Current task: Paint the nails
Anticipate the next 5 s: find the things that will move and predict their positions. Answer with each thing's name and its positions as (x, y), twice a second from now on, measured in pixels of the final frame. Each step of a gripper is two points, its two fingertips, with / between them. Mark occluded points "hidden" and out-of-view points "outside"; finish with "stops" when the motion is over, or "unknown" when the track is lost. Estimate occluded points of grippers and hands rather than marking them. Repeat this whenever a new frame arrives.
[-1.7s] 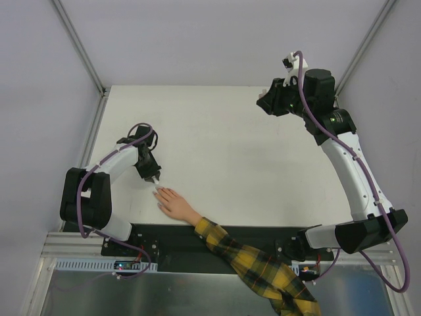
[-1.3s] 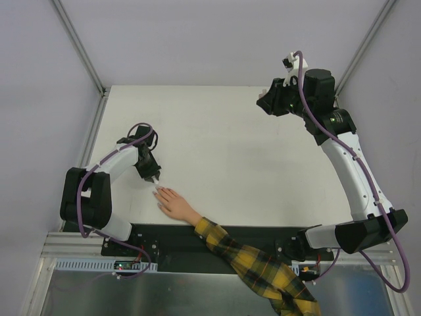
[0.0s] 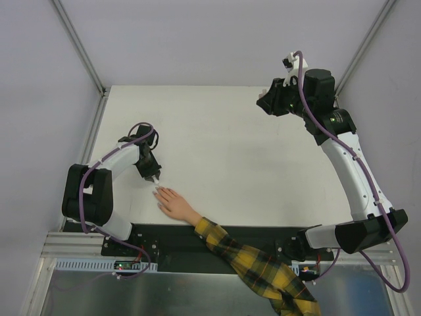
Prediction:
white nail polish brush cap: (155, 179) (155, 179) (155, 179) (156, 178) (155, 173) (159, 152) (181, 145) (207, 146) (211, 142) (214, 142) (215, 143)
beige nail polish bottle: (264, 95) (264, 95) (264, 96) (265, 96) (266, 97) (261, 115) (236, 156) (222, 162) (222, 159) (223, 157) (223, 156)
robot's left gripper: (154, 180)/(157, 179) (154, 180)/(157, 179) (156, 180)/(158, 178) (156, 179)/(158, 178) (155, 175)/(157, 174) (154, 152)/(157, 150) (180, 138)/(183, 138) (208, 140)/(210, 141) (212, 136)/(214, 137) (215, 136)/(218, 138) (216, 138)/(218, 139)
robot's right gripper: (259, 102)/(263, 101) (259, 102)/(263, 101) (259, 102)/(263, 101) (259, 103)/(263, 102) (260, 103)/(264, 102) (259, 113)/(264, 112) (230, 166)/(232, 162) (217, 168)/(219, 163) (216, 165)/(218, 160) (217, 162)/(218, 157) (217, 161)/(219, 156)

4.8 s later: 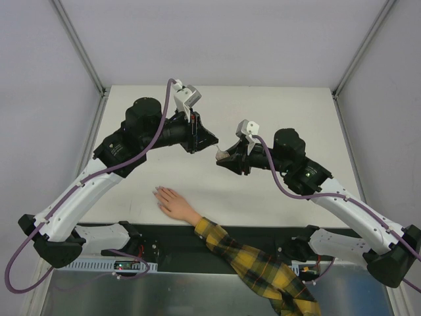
robot's left gripper: (216, 137)/(218, 139) (217, 139)/(219, 141) (217, 140)/(219, 142) (216, 137)/(218, 138) (216, 136)/(218, 138) (216, 136)/(218, 138) (216, 136)/(218, 138) (217, 137)/(220, 139) (219, 141)/(221, 142) (220, 141)/(222, 143) (221, 145)/(223, 146)

